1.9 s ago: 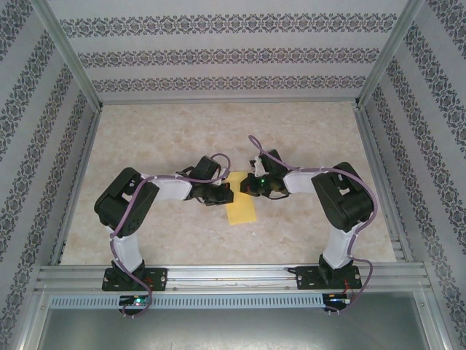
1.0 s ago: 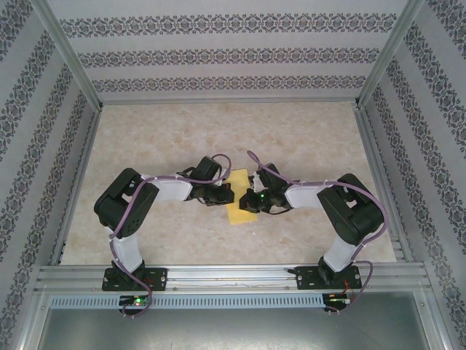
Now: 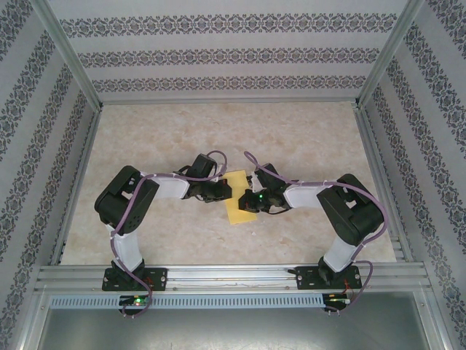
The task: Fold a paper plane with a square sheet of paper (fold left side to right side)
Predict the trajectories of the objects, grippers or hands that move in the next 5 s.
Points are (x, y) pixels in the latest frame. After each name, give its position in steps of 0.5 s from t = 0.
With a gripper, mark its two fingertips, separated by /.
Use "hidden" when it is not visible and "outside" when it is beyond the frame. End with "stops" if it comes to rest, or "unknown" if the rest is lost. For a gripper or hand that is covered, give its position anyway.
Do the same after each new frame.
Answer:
robot's left gripper: (231, 196)/(231, 196) (230, 193)/(230, 193) (227, 178)/(227, 178) (226, 172)/(226, 172) (222, 163)/(222, 163) (221, 171)/(221, 171) (228, 191)/(229, 191) stops
robot's right gripper: (240, 208)/(240, 208) (240, 207)/(240, 207) (239, 204)/(239, 204) (239, 204)/(239, 204) (239, 204)/(239, 204) (239, 204)/(239, 204) (238, 204)/(238, 204) (238, 204)/(238, 204) (240, 197)/(247, 199) (249, 208)/(257, 211) (246, 210)/(252, 213)

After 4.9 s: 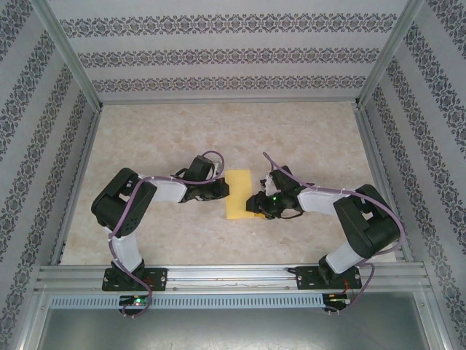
robot's left gripper: (228, 193)/(229, 193) (228, 193)/(229, 193) (229, 193)/(229, 193) (229, 193)/(229, 193) (225, 185)/(230, 185) (241, 210)/(252, 221) (246, 205)/(256, 218) (251, 210)/(251, 210) (246, 207)/(246, 207) stops
robot's right gripper: (246, 210)/(253, 214) (247, 207)/(252, 210) (245, 194)/(250, 197) (248, 188)/(250, 189) (250, 188)/(250, 188) (250, 189)/(250, 189) (250, 190)/(250, 190) (250, 189)/(252, 190) (265, 185)/(267, 188) (254, 213)/(254, 213) (252, 219)/(252, 219)

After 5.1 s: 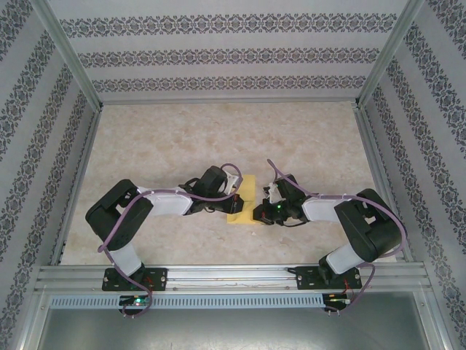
robot's right gripper: (252, 219)/(252, 219) (254, 219)/(254, 219) (254, 219)/(254, 219) (254, 219)/(254, 219) (254, 218)/(254, 218) (254, 219)/(254, 219) (254, 219)/(254, 219) (254, 219)/(254, 219) (254, 218)/(254, 218) (247, 208)/(247, 208) (240, 201)/(240, 201)

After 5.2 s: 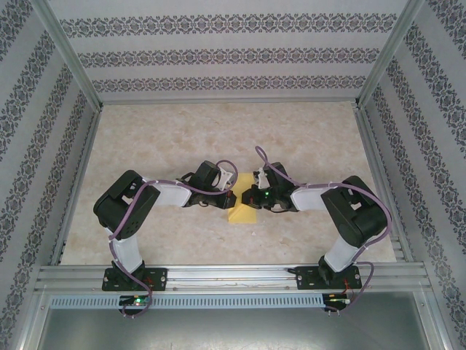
robot's left gripper: (235, 202)/(235, 202) (235, 202)/(235, 202) (232, 195)/(235, 196) (236, 201)/(237, 201) (239, 214)/(239, 214) (236, 216)/(237, 216) stops

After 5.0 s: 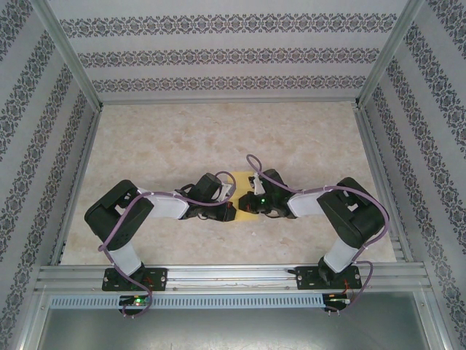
robot's right gripper: (239, 205)/(239, 205) (248, 197)/(248, 197) (257, 192)/(257, 192) (245, 197)/(245, 197) (245, 198)/(245, 198) (256, 191)/(256, 191) (245, 192)/(245, 192) (244, 198)/(244, 198) stops

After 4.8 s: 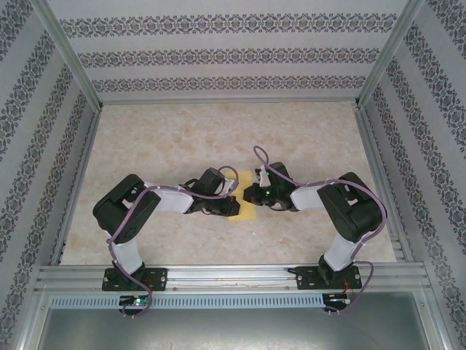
yellow paper sheet: (240, 195) (240, 195) (241, 195) (241, 195) (241, 195) (241, 195) (240, 195) (239, 195) (243, 178) (246, 150) (240, 134)
robot's left gripper: (239, 212)/(239, 212) (235, 216)/(235, 216) (232, 218)/(232, 218) (226, 217)/(227, 217) (221, 201)/(226, 201) (232, 200)/(235, 200) (229, 199)/(229, 199) (227, 197)/(227, 197) (219, 189)/(225, 189) (202, 165)/(212, 168) (221, 161)/(226, 160)
robot's right gripper: (244, 197)/(244, 197) (244, 197)/(244, 197) (244, 197)/(244, 197) (243, 197)/(243, 197) (246, 183)/(254, 185) (258, 192)/(267, 195) (252, 196)/(259, 199) (237, 194)/(243, 197) (241, 189)/(241, 189) (255, 151)/(255, 151) (243, 144)/(243, 144)

